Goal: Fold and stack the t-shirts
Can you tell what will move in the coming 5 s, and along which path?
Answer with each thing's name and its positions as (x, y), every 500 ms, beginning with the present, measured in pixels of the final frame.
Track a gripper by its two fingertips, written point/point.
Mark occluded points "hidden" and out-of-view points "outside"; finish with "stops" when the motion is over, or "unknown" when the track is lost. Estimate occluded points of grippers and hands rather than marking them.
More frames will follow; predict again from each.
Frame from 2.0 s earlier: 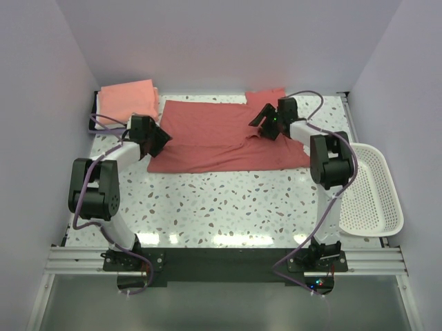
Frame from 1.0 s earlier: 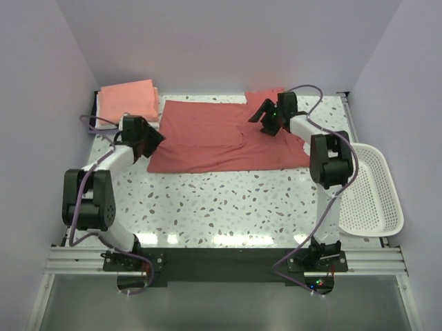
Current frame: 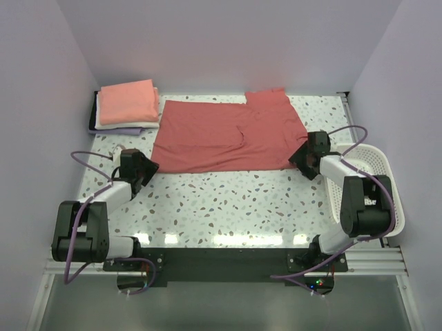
red t-shirt: (231, 134) (231, 134) (230, 134) (229, 145) (228, 161) (228, 170) stops
robot's left gripper: (151, 174)/(157, 165) (151, 174)/(158, 165) (153, 167)/(153, 167) (144, 175)/(144, 175) (139, 193)/(139, 193) (136, 207)/(142, 197) (132, 174)/(142, 161) (157, 132)/(166, 127) (162, 127)/(170, 124) (162, 130)/(169, 127) (166, 128)/(166, 128)
robot's right gripper: (291, 162)/(302, 173) (296, 160)/(304, 168) (300, 159)/(300, 159) (303, 163)/(303, 163) (303, 187)/(303, 187) (296, 199)/(304, 207) (291, 174)/(306, 186) (280, 129)/(295, 139) (275, 128)/(289, 136) (274, 126)/(289, 134) (273, 123)/(287, 131)

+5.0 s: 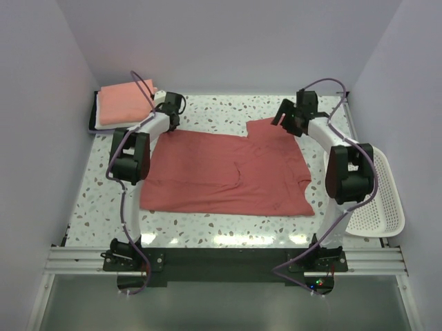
red t-shirt: (227, 171) (227, 171) (227, 171) (227, 171) (226, 169) (226, 167) (226, 166) (224, 173) (224, 177) stops
robot's left gripper: (166, 128)/(166, 128) (164, 128)/(164, 128) (163, 128)/(163, 128) (163, 128)/(163, 128) (163, 128)/(163, 128) (160, 122)/(160, 122) (156, 128)/(156, 128) (152, 140)/(152, 140) (150, 149)/(150, 149) (148, 156)/(148, 156) (147, 161)/(147, 161)
robot's right gripper: (273, 123)/(287, 131) (279, 115)/(293, 122) (280, 114)/(289, 119) (283, 117)/(283, 117) (287, 109)/(287, 109) (296, 109)/(296, 109) (300, 115)/(300, 115) (303, 139)/(303, 139) (303, 155)/(303, 155) (304, 162)/(304, 162) (304, 165)/(304, 165)

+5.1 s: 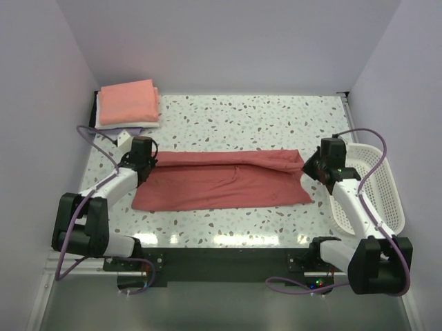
robot's left gripper: (146, 162)/(146, 162) (146, 166)/(146, 166) (138, 174)/(143, 169) (142, 172)/(148, 165) (142, 177)/(149, 170) (146, 176)/(148, 173) (147, 170)/(147, 170) (147, 166)/(147, 166) (147, 163)/(147, 163) stops
robot's right gripper: (303, 168)/(303, 168) (301, 177)/(301, 177) (295, 181)/(302, 186) (277, 172)/(286, 176) (274, 170)/(283, 173) (274, 170)/(283, 174) (275, 172)/(285, 176) (264, 164)/(276, 168) (280, 173)/(291, 177) (276, 181)/(287, 184) (277, 183)/(284, 185)

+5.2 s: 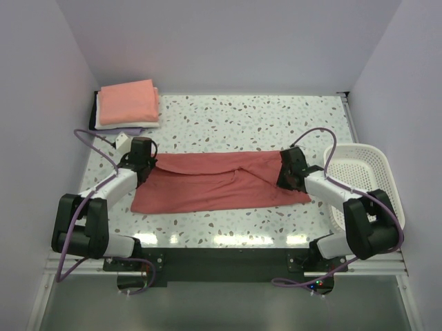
robot's left gripper: (147, 162)/(147, 162) (147, 162)/(147, 162) (148, 161)/(148, 161) (148, 161)/(148, 161) (148, 161)/(148, 161) (143, 155)/(143, 155) (141, 154)/(141, 154) (141, 167)/(142, 167) (138, 176)/(145, 169) (141, 173)/(151, 162) (154, 167)/(166, 158)
robot's right gripper: (280, 184)/(281, 184) (283, 180)/(289, 182) (289, 187)/(299, 191) (286, 187)/(293, 191) (291, 187)/(291, 187) (298, 166)/(298, 166) (302, 162)/(302, 162) (299, 180)/(299, 180) (290, 189)/(299, 194) (270, 167)/(280, 170) (259, 168)/(268, 169)

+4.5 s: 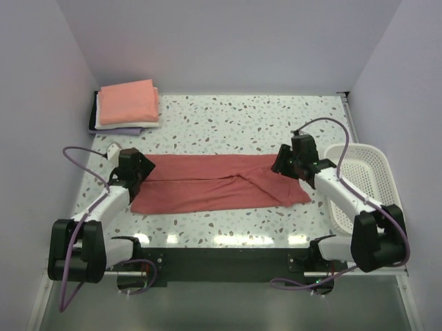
red t-shirt: (221, 183) (221, 183) (221, 183) (221, 183) (221, 183) (221, 183) (221, 183) (224, 179) (231, 184) (238, 188) (237, 186)
robot's left gripper: (140, 173)/(150, 162) (154, 167)/(166, 158) (154, 167)/(166, 157) (155, 168)/(166, 158) (155, 168)/(167, 159) (156, 170)/(167, 160) (174, 176)/(182, 172) (191, 180)/(192, 180) (210, 191)/(210, 191) (232, 207)/(238, 206) (222, 190)/(231, 189)
robot's right gripper: (272, 168)/(282, 171) (259, 167)/(269, 169) (255, 170)/(256, 170) (251, 174)/(251, 174) (243, 189)/(243, 189) (243, 194)/(249, 194) (256, 184)/(268, 186) (269, 181)/(280, 185) (264, 155)/(275, 158) (249, 134)/(260, 135) (245, 130)/(260, 130)

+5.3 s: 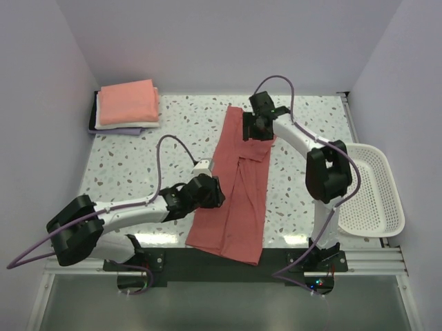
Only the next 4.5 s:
red t-shirt: (236, 185) (236, 175) (236, 164) stops
robot's left gripper: (215, 197)/(224, 197) (209, 207)/(217, 208) (204, 199)/(215, 198) (203, 202)/(215, 203) (209, 209)/(219, 211) (234, 212)/(241, 214) (235, 211)/(242, 214) (238, 214)/(241, 216) (237, 214)/(237, 214) (231, 217)/(231, 217)
robot's right gripper: (245, 140)/(260, 140) (238, 150)/(252, 149) (226, 128)/(242, 127) (228, 123)/(246, 124) (241, 182)/(259, 186) (262, 210)/(280, 212) (264, 215)/(282, 217) (262, 214)/(280, 216) (263, 217)/(281, 219) (262, 218)/(280, 220)

